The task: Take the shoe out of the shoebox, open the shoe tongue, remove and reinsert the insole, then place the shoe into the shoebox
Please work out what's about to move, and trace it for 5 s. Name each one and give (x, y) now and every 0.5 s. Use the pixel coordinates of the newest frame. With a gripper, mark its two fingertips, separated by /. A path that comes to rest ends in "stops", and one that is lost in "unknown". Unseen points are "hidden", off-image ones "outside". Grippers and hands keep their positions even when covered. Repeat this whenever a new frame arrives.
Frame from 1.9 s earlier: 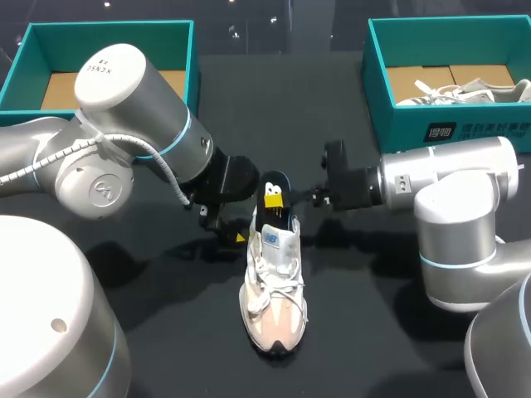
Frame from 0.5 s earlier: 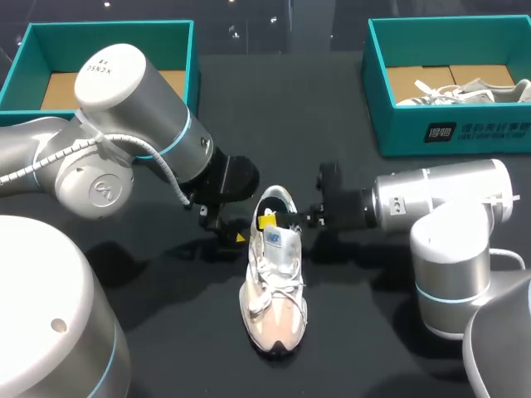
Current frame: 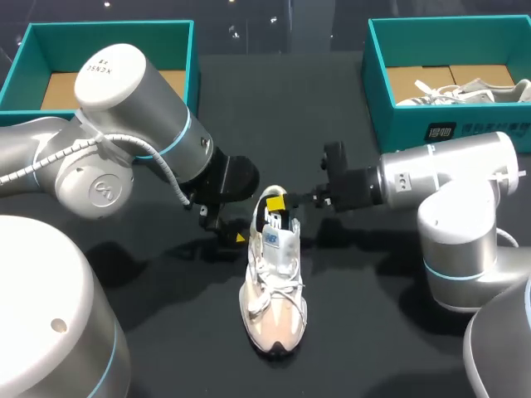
robot's left gripper: (247, 200)/(241, 239) (247, 200)/(241, 239) (247, 200)/(241, 239) (247, 200)/(241, 239) (247, 200)/(241, 239) (246, 200)/(239, 240) (241, 196)/(232, 236) (228, 187)/(214, 226) (212, 176)/(193, 214) (185, 159)/(161, 194) (153, 131)/(123, 163)
robot's right gripper: (266, 206)/(268, 206) (263, 219)/(263, 219) (263, 226)/(264, 226) (261, 208)/(267, 207) (259, 219)/(260, 219) (256, 216)/(264, 213) (265, 209)/(276, 206) (290, 208)/(300, 207) (319, 199)/(330, 200) (340, 184)/(351, 187) (347, 168)/(347, 168)

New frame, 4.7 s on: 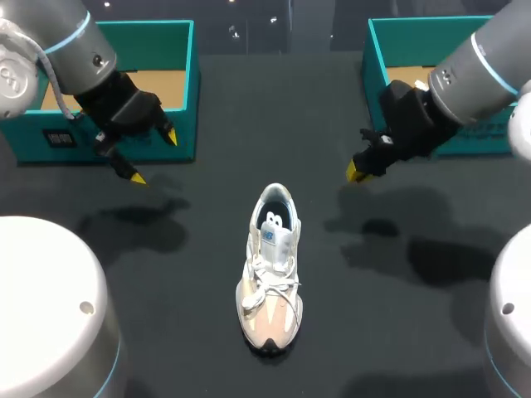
robot's left gripper: (172, 149)/(145, 183) (153, 130)/(123, 162) stops
robot's right gripper: (347, 178)/(353, 180) (347, 168)/(347, 168) (304, 171)/(304, 171) (283, 175)/(283, 175) (277, 187)/(277, 187) (273, 205)/(273, 205) (273, 212)/(273, 212) (282, 224)/(282, 224) (281, 228)/(281, 228) (280, 226)/(280, 226) (278, 233)/(278, 233)

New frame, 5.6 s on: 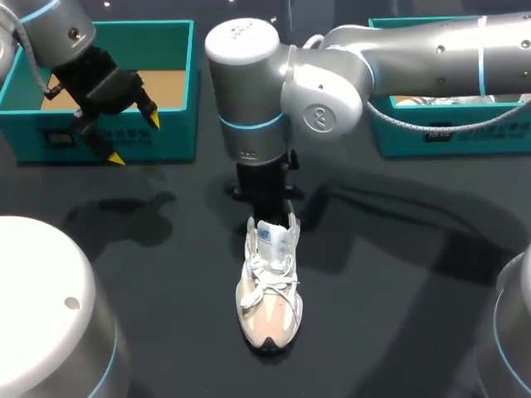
robot's right gripper: (268, 231)/(268, 231) (271, 241)/(271, 241) (267, 228)/(267, 229) (265, 229)/(269, 229) (266, 233)/(275, 233) (261, 236)/(280, 236) (260, 237)/(282, 237) (251, 237)/(289, 238) (255, 238)/(290, 239) stops

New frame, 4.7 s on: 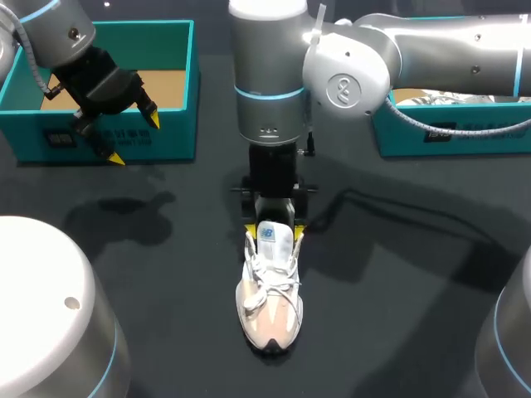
robot's right gripper: (256, 237)/(291, 238) (252, 240)/(293, 241) (250, 244)/(293, 244) (250, 248)/(292, 248) (245, 262)/(286, 264) (253, 281)/(275, 282) (258, 270)/(275, 270) (256, 256)/(273, 255) (267, 251)/(281, 251) (267, 239)/(284, 238) (270, 239)/(284, 238)

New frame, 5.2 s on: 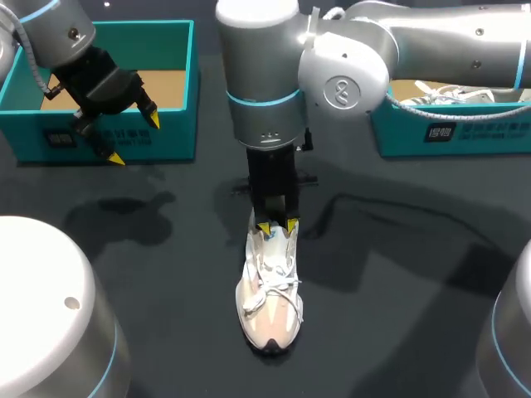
white and peach sneaker: (270, 273) (270, 273) (270, 273) (270, 273) (270, 273) (270, 273) (270, 273) (270, 273) (268, 273) (257, 274) (272, 248)
black insole: (272, 274) (272, 274) (272, 274) (272, 274) (272, 274) (272, 274) (272, 274) (272, 274) (270, 275) (259, 276) (274, 250)
robot's right gripper: (268, 232)/(285, 230) (258, 212)/(288, 192) (257, 211)/(286, 175) (265, 204)/(281, 165) (272, 207)/(280, 168) (272, 206)/(276, 177) (273, 211)/(275, 184) (269, 215)/(272, 190) (268, 216)/(270, 199) (269, 212)/(270, 205) (286, 181)/(287, 174)

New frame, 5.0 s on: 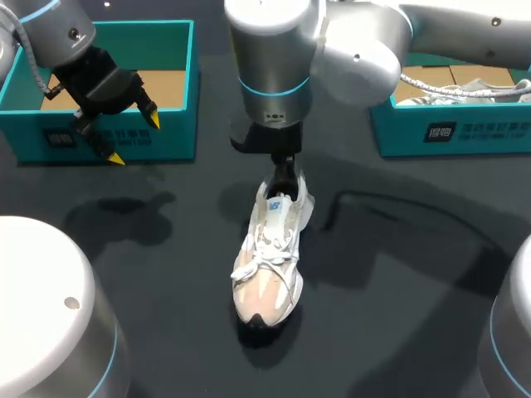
white and peach sneaker: (272, 248) (294, 221) (326, 186) (358, 151) (401, 115) (468, 79) (503, 56) (523, 36) (519, 19) (500, 12) (493, 12)
black insole: (274, 250) (295, 223) (327, 188) (359, 153) (402, 117) (468, 81) (492, 66) hidden hidden hidden hidden
robot's right gripper: (286, 181)/(287, 174) (304, 145)/(305, 137) (306, 143)/(306, 135) (331, 99)/(330, 91) (398, 51)/(396, 43) (471, 14)/(469, 6) (481, 7)/outside outside outside outside outside

